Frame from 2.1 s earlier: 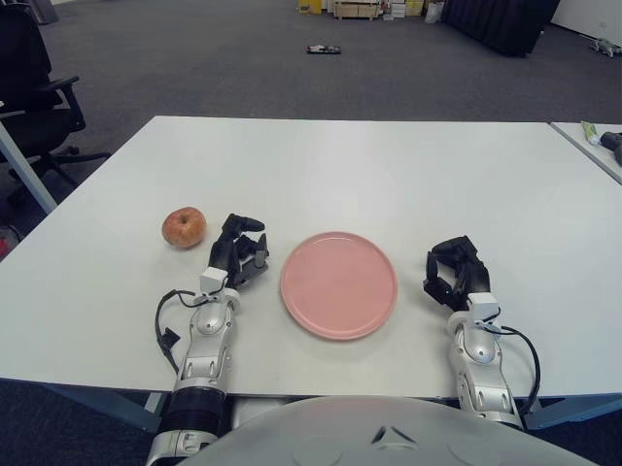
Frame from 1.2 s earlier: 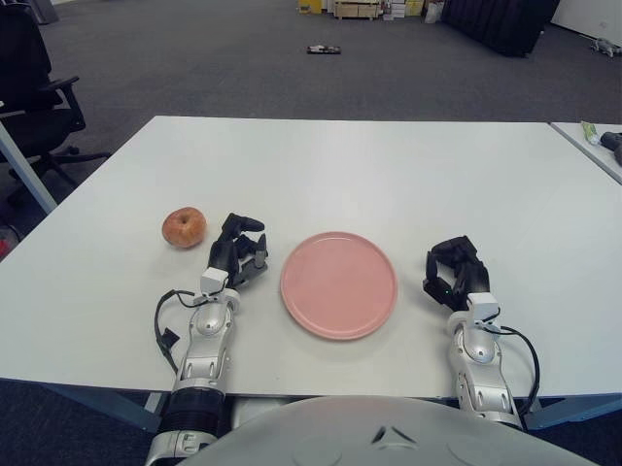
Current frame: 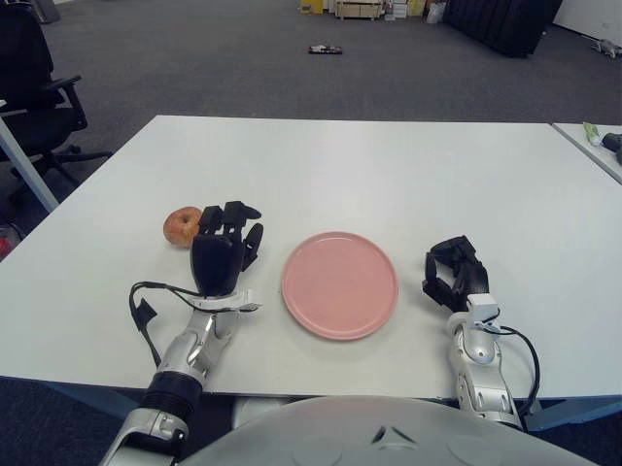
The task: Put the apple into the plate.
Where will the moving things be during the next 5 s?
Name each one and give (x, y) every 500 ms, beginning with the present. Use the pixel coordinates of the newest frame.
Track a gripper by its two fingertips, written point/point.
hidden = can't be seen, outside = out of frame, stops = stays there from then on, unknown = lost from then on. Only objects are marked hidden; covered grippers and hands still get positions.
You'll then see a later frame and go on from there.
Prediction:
red apple: (184, 227) (184, 227) (185, 226) (188, 223) (185, 220) (183, 216) (183, 214) (184, 213) (184, 212) (183, 211) (178, 211)
left gripper: (259, 225)/(259, 216) (259, 229)/(233, 187) (250, 231)/(208, 167) (230, 229)/(188, 162) (219, 230)/(186, 167) (213, 236)/(185, 173) (212, 234)/(186, 172) (212, 231)/(187, 172) (212, 227)/(192, 176) (204, 223)/(200, 193) (195, 227)/(202, 203)

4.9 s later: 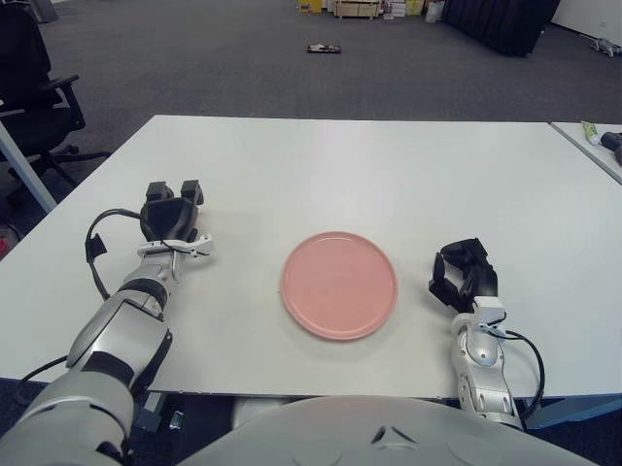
red apple: (178, 211) (178, 210) (179, 210) (180, 209) (188, 204) (199, 189) (205, 178) (221, 172) (254, 180) (295, 211) (322, 242)
left gripper: (195, 227)/(201, 202) (196, 227)/(203, 204) (196, 226)/(204, 205) (197, 225)/(205, 205) (204, 220)/(212, 198) (215, 205)/(223, 184) (221, 195)/(229, 174) (236, 190)/(244, 169) (266, 201)/(274, 180) (301, 233)/(313, 213) (322, 266)/(340, 248)

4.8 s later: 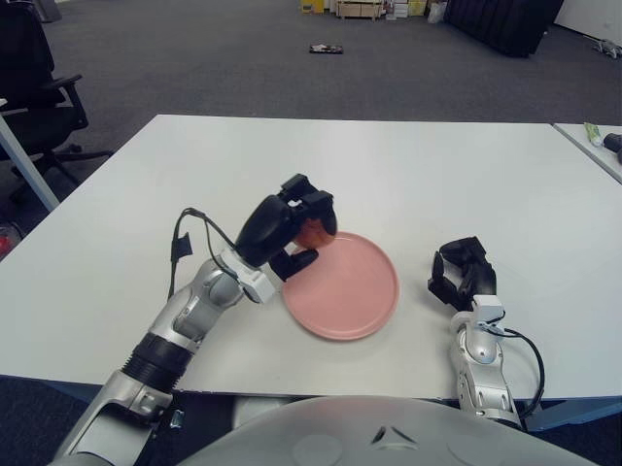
red apple: (315, 228) (330, 257) (345, 279) (353, 284) (357, 289) (357, 293) (354, 292) (351, 287) (349, 288) (342, 281) (338, 278)
left gripper: (317, 252)/(332, 233) (328, 282)/(349, 265) (337, 297)/(361, 286) (344, 303)/(369, 296) (349, 309)/(376, 304) (350, 318)/(380, 310) (349, 321)/(390, 297) (347, 321)/(402, 271) (343, 323)/(401, 269) (331, 304)/(379, 244) (321, 262)/(349, 191)

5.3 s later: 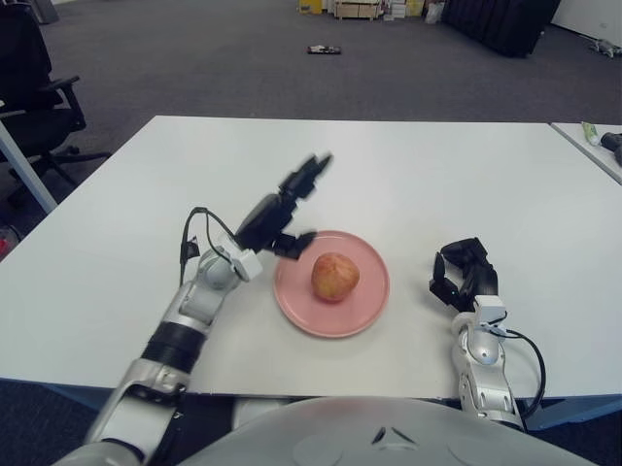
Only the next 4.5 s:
left gripper: (315, 234)/(330, 155) (284, 195)/(269, 132) (258, 181)/(241, 140) (247, 196)/(249, 173) (255, 201)/(260, 186) (255, 208)/(256, 200) (253, 222)/(252, 213) (253, 230)/(251, 222) (250, 233)/(248, 224) (247, 234)/(245, 226)

